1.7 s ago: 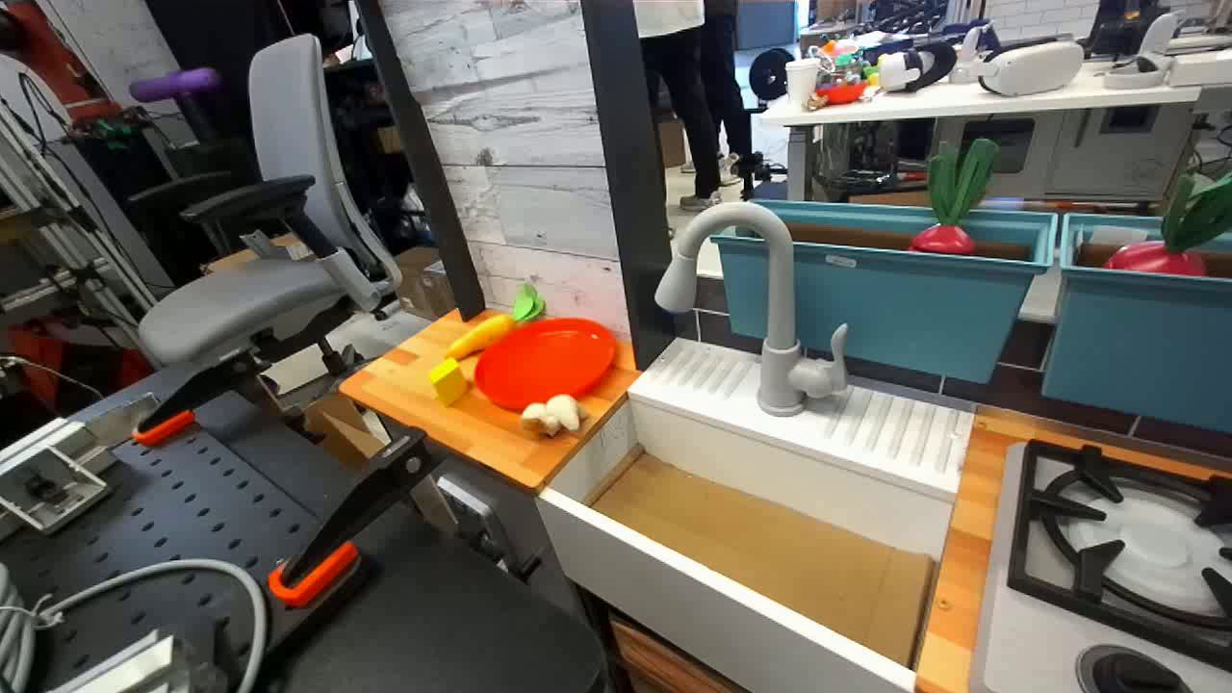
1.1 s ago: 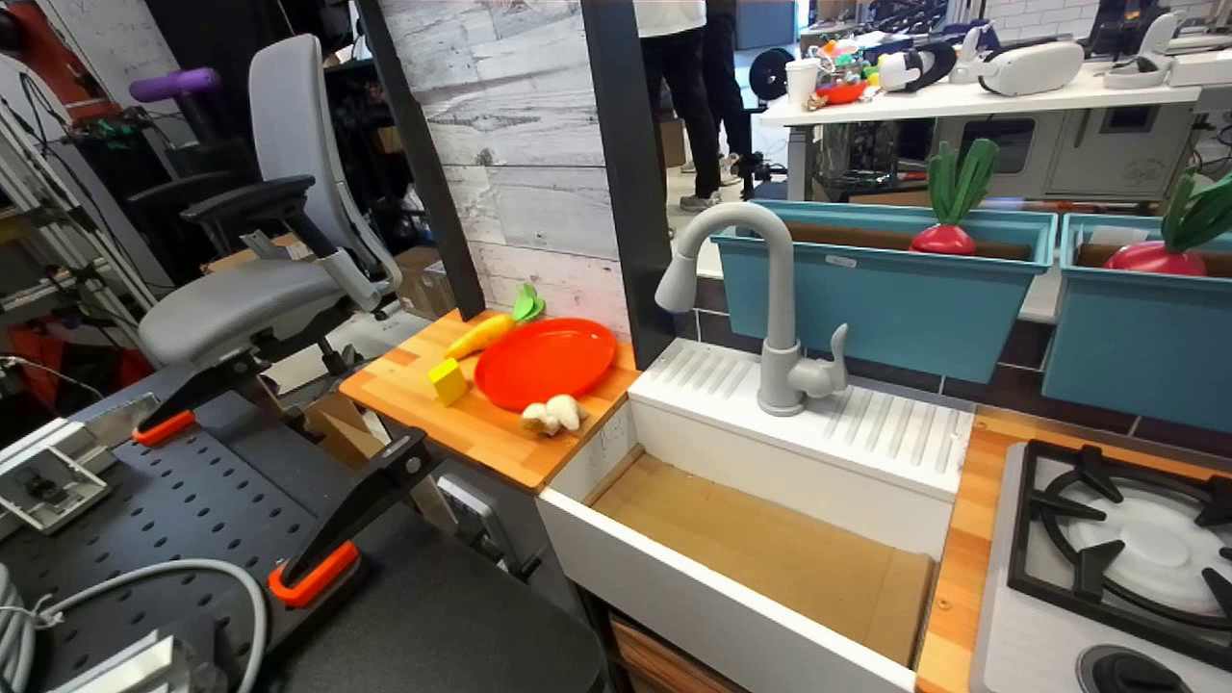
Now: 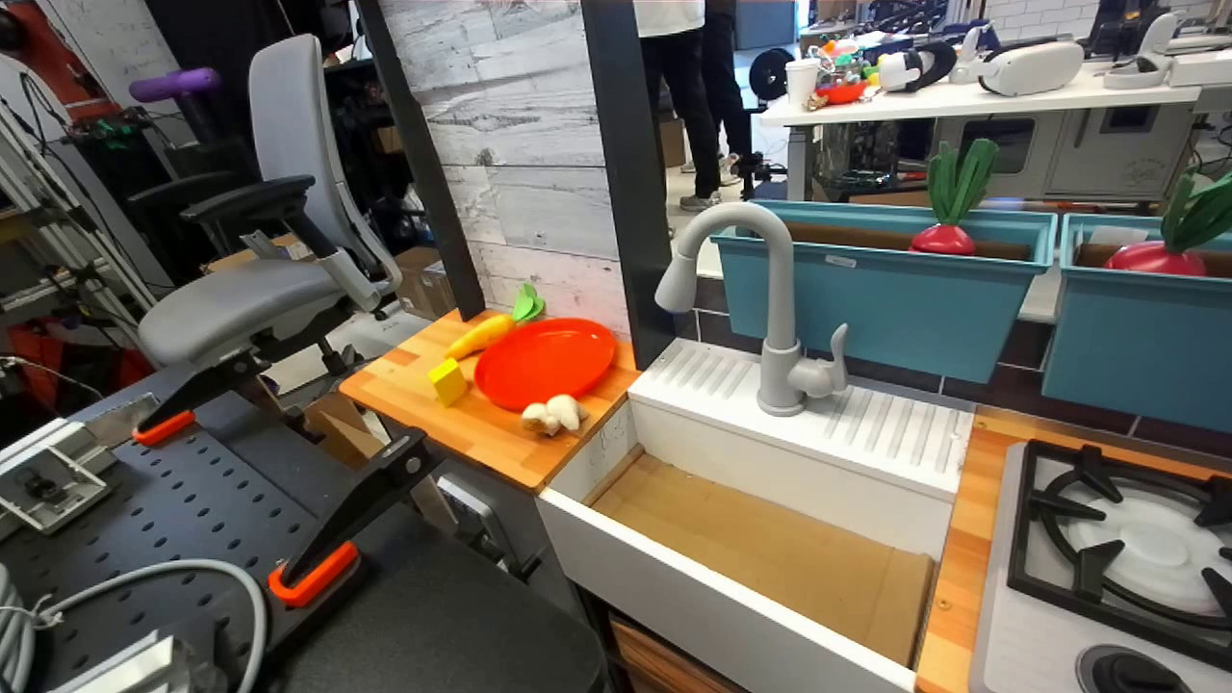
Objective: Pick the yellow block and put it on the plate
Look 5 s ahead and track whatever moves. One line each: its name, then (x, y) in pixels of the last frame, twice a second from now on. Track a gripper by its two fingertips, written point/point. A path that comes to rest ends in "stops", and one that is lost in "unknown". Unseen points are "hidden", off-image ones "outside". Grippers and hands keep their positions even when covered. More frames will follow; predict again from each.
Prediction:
gripper: outside outside (203, 125)/(191, 104) (350, 252)/(333, 222) (406, 328)/(390, 295) (419, 366)/(405, 333) (437, 397)/(423, 364) (440, 413)/(430, 394) (431, 406)/(431, 406) (436, 411)/(428, 398) (453, 385)/(425, 368)

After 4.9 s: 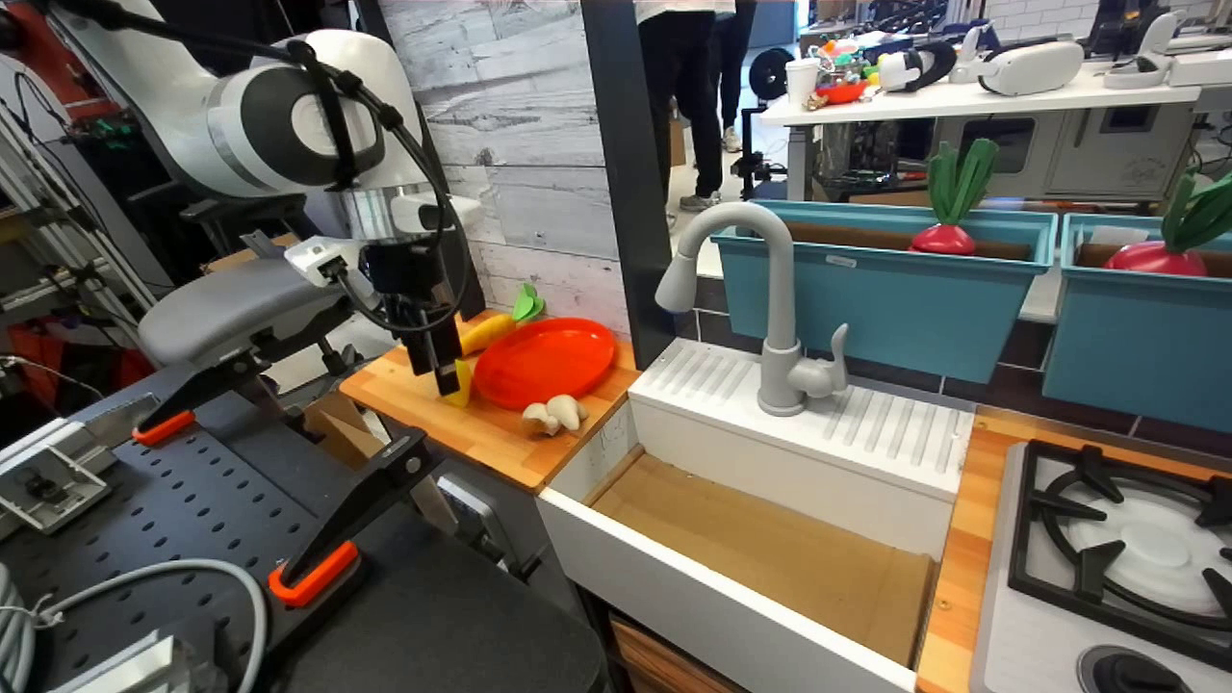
yellow block: (454, 383) (454, 383) (454, 383) (454, 384) (454, 385) (454, 385) (454, 383) (452, 383) (451, 380) (448, 351) (460, 320)
gripper: (449, 391)/(425, 374) (463, 370)/(433, 358) (461, 374)/(430, 363) (465, 379)/(433, 367) (458, 388)/(427, 375) (455, 385)/(424, 372) (462, 381)/(435, 369) (461, 385)/(449, 380) (461, 385)/(449, 380) (443, 358)/(432, 352) (468, 315)/(458, 307)

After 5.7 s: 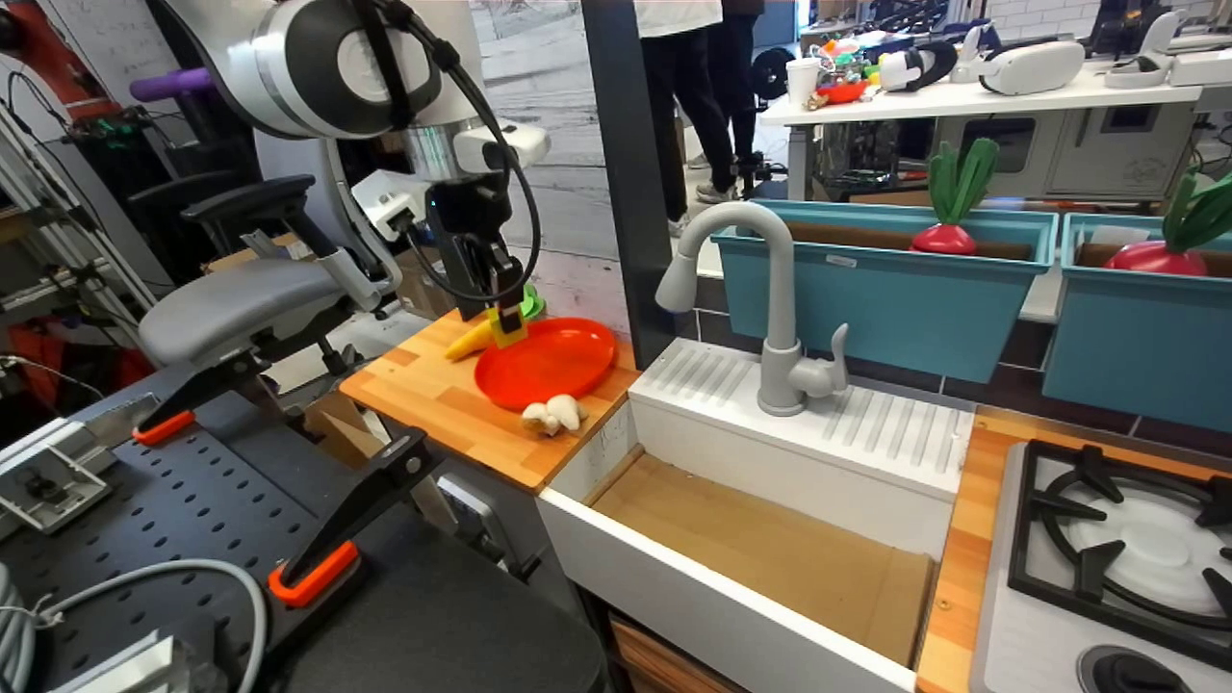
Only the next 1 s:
yellow block: (508, 323) (526, 356) (531, 361)
gripper: (512, 330)/(502, 321) (529, 361)/(520, 351) (539, 375)/(528, 365)

